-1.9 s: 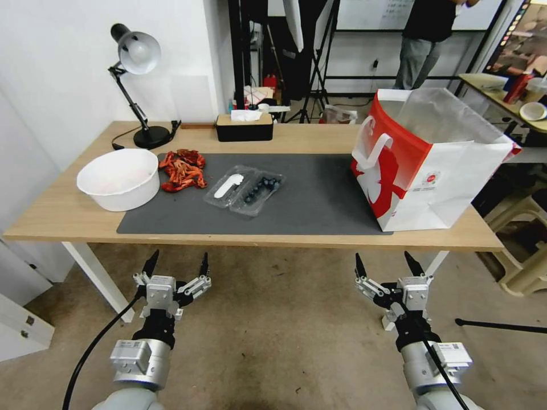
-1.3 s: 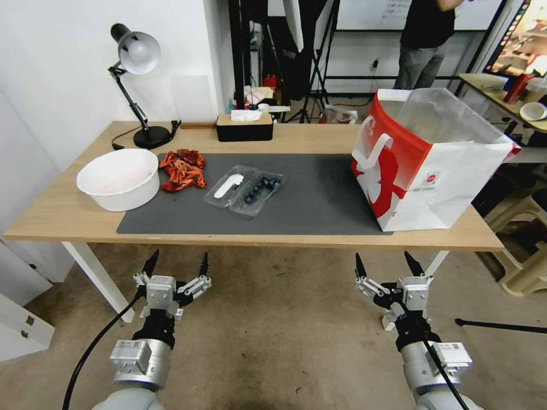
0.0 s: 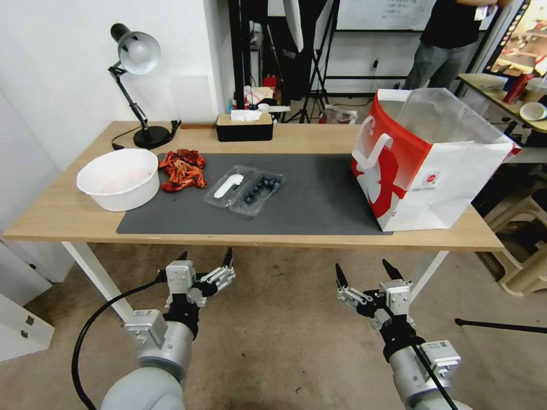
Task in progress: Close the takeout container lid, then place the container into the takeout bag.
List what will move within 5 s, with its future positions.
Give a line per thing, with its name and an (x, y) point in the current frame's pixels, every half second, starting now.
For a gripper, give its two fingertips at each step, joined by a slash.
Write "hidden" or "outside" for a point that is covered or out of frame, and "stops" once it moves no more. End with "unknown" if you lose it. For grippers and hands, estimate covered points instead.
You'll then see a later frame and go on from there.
robot's left gripper: (188, 253)/(230, 249) (185, 253)/(227, 249) (177, 254)/(220, 250) (171, 259)/(212, 254) stops
robot's right gripper: (382, 261)/(337, 265) (381, 258)/(337, 262) (351, 220)/(312, 225) (304, 193)/(269, 197) (278, 187)/(244, 190) (276, 196)/(242, 200) (281, 205)/(248, 207) (287, 205)/(254, 206) (296, 203)/(263, 204) (309, 203)/(275, 203) (316, 202)/(283, 202)

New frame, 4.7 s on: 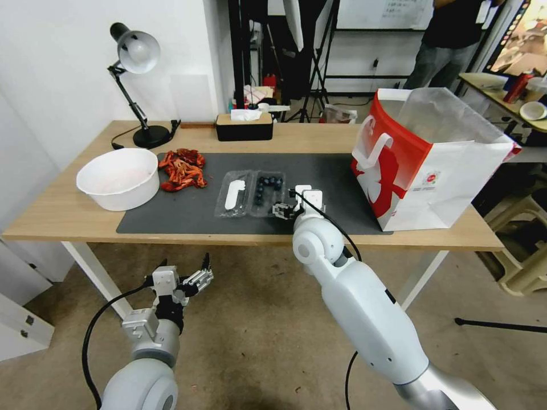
clear plastic clamshell container of blueberries: (250, 193) (252, 194) (253, 194) (255, 195) (255, 195) (255, 195) (255, 195) (255, 195) (256, 193) (260, 190) (264, 187)
robot's left gripper: (168, 260)/(208, 254) (168, 260)/(208, 254) (166, 259)/(206, 252) (174, 257)/(213, 251) (204, 248)/(234, 234) (243, 227)/(257, 201) (250, 222)/(267, 196) (248, 221)/(266, 196) (246, 220)/(264, 195) (243, 209)/(259, 184) (248, 190)/(266, 169)
robot's right gripper: (312, 202)/(279, 202) (319, 201)/(285, 201) (319, 177)/(284, 180) (356, 204)/(316, 213) (370, 262)/(330, 269) (361, 265)/(321, 273) (361, 267)/(321, 275) (363, 267)/(323, 275) (364, 266)/(323, 274) (363, 270)/(323, 278) (362, 271)/(322, 279)

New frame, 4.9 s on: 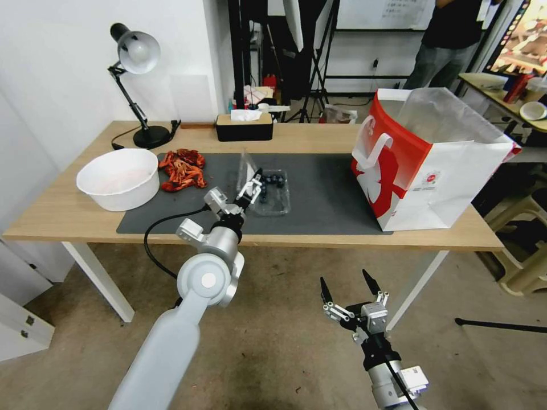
clear plastic clamshell container of blueberries: (263, 187) (266, 187) (270, 188) (273, 188) (273, 189) (273, 189) (272, 189) (271, 189) (270, 187) (276, 183) (291, 154)
robot's left gripper: (244, 193)/(260, 171) (269, 190)/(288, 170) (282, 196)/(293, 186) (284, 198)/(284, 198) (281, 199)/(281, 199) (278, 199)/(278, 199) (277, 199)/(277, 199) (274, 198)/(275, 197) (266, 194)/(266, 194) (222, 202)/(222, 202) (196, 217)/(212, 217)
robot's right gripper: (362, 271)/(322, 279) (363, 270)/(322, 278) (361, 259)/(321, 266) (357, 209)/(328, 206) (339, 176)/(317, 164) (301, 187)/(277, 174) (292, 195)/(268, 183) (285, 197)/(270, 189) (278, 193)/(275, 191) (281, 182)/(281, 182) (290, 180)/(289, 180)

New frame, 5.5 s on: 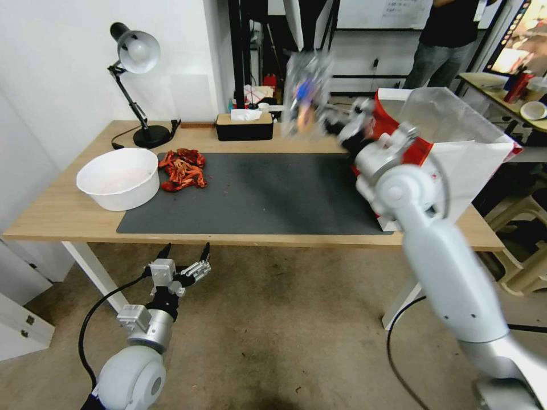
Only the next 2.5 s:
clear plastic clamshell container of blueberries: (306, 94) (432, 45) (421, 139) hidden hidden hidden
robot's right gripper: (322, 93)/(322, 93) (442, 54)/(442, 54) (466, 78)/(448, 76) (440, 101)/(400, 101) (420, 205)/(376, 209) (399, 252)/(358, 255)

